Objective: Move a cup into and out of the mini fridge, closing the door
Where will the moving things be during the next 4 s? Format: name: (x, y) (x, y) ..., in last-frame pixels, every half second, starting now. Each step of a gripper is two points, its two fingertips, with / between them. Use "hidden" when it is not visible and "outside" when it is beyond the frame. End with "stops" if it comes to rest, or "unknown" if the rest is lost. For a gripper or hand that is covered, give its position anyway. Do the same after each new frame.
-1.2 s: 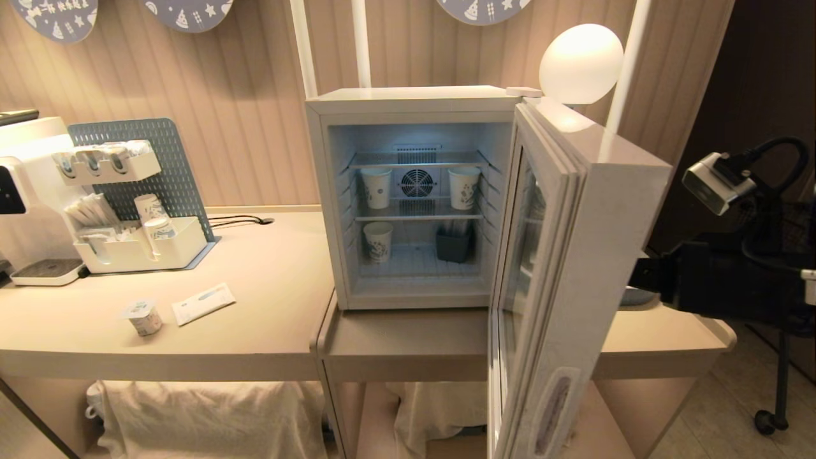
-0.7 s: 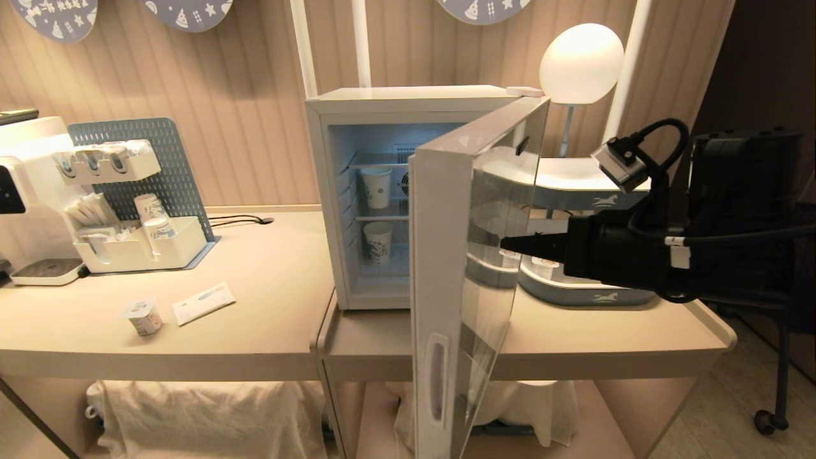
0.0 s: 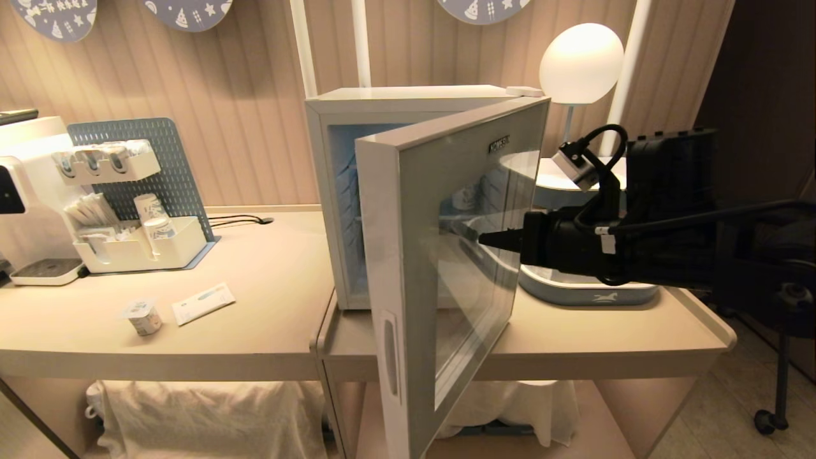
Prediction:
mini fridge glass door: (446, 261) (421, 247) (420, 235) (420, 223) (420, 214) stops
robot's right gripper: (482, 243)/(483, 243) (475, 231)/(476, 231) (475, 217)/(476, 217) (460, 217)/(461, 218) (481, 211)/(483, 211) (699, 177)/(702, 177) outside stops

